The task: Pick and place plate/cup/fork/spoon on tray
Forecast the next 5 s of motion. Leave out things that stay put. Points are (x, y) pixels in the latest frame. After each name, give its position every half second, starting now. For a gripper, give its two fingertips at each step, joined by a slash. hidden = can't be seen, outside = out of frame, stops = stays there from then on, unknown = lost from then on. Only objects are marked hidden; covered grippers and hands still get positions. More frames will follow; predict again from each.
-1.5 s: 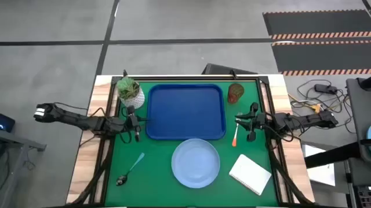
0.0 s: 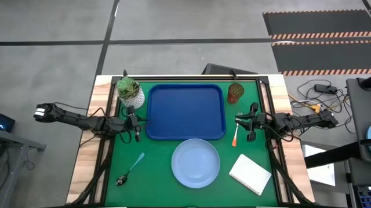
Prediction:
robot's left gripper: (150, 121)/(150, 123) (150, 121)/(150, 123) (152, 118)/(153, 120) (149, 110)/(149, 111) (168, 116)/(168, 117) (172, 150)/(172, 150) (171, 154)/(171, 154) (173, 153)/(175, 154) (172, 148)/(177, 151) stops
robot's right gripper: (235, 121)/(235, 118) (235, 121)/(235, 118) (236, 120)/(236, 117) (243, 111)/(244, 108) (253, 104)/(253, 101) (257, 100)/(258, 97) stops

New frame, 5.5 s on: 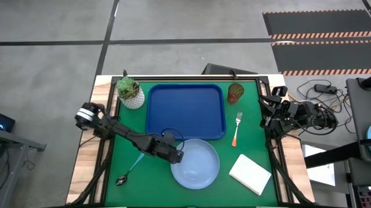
light blue plate: (195, 164) (188, 134) (175, 113) (172, 113) stops
robot's left gripper: (175, 151)/(175, 151) (167, 126)/(167, 126) (153, 115)/(153, 115) (152, 118)/(152, 118) (151, 118)/(151, 118) (151, 118)/(151, 118) (149, 117)/(152, 116) (156, 113)/(159, 113) (177, 110)/(178, 111) (175, 114)/(175, 114) (172, 111)/(172, 111)
robot's right gripper: (257, 99)/(258, 96) (257, 100)/(258, 96) (257, 100)/(258, 96) (257, 100)/(258, 96) (257, 100)/(258, 96) (257, 100)/(258, 96) (257, 100)/(258, 96) (255, 101)/(255, 98) (253, 103)/(253, 100) stops

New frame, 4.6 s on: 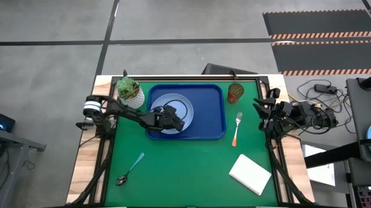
light blue plate: (172, 113) (170, 111) (169, 108) stops
robot's left gripper: (175, 114)/(175, 114) (172, 110)/(172, 110) (175, 107)/(175, 107) (181, 113)/(181, 113) (175, 106)/(175, 106) (166, 95)/(166, 95) (162, 98)/(162, 98) (166, 111)/(166, 111) (165, 116)/(165, 116) (170, 123)/(170, 123) (168, 115)/(168, 115)
robot's right gripper: (252, 103)/(253, 100) (252, 104)/(252, 100) (251, 104)/(252, 101) (250, 101)/(251, 98) (253, 97)/(254, 95) (238, 89)/(238, 89) (227, 88)/(227, 88) (213, 98)/(213, 98) (212, 108)/(212, 108) (207, 112)/(207, 112) (206, 110)/(206, 110)

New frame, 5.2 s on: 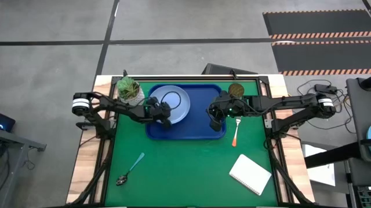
red translucent cup: (235, 94) (235, 94) (235, 94) (235, 94) (235, 94) (235, 94) (235, 94) (235, 87) (222, 86) (216, 87) (211, 88)
robot's left gripper: (166, 110)/(166, 110) (168, 104)/(168, 104) (160, 97)/(160, 97) (159, 95)/(159, 95) stops
robot's right gripper: (206, 110)/(206, 110) (213, 102)/(213, 102) (227, 90)/(227, 90) (224, 91)/(228, 89) (221, 95)/(226, 92) (222, 95)/(225, 93) (224, 94)/(224, 94) (229, 89)/(229, 89) (217, 87)/(217, 87) (205, 93)/(205, 93) (202, 92)/(202, 92)

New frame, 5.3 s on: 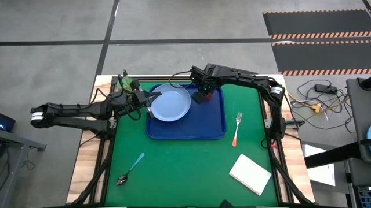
robot's right gripper: (201, 91)/(201, 91) (200, 89)/(202, 87) (197, 92)/(200, 89) (192, 116)/(193, 112) (203, 121)/(206, 117) (222, 119)/(226, 117) (231, 127)/(234, 126) (230, 128)/(233, 127) (231, 127)/(234, 127) (230, 128)/(232, 127) (231, 128)/(231, 128)

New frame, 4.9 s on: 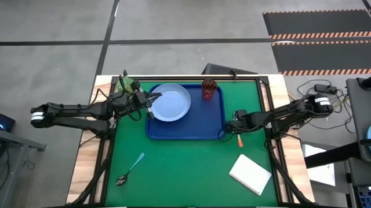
fork with orange handle: (238, 129) (237, 128) (230, 123) (218, 122) (211, 120) (213, 119) (215, 118) stops
robot's right gripper: (231, 128)/(231, 128) (231, 125)/(231, 125) (226, 120)/(226, 120) (213, 119)/(213, 119) (207, 116)/(207, 116) (209, 114)/(209, 114) (211, 115)/(211, 115) (212, 114)/(212, 114) stops

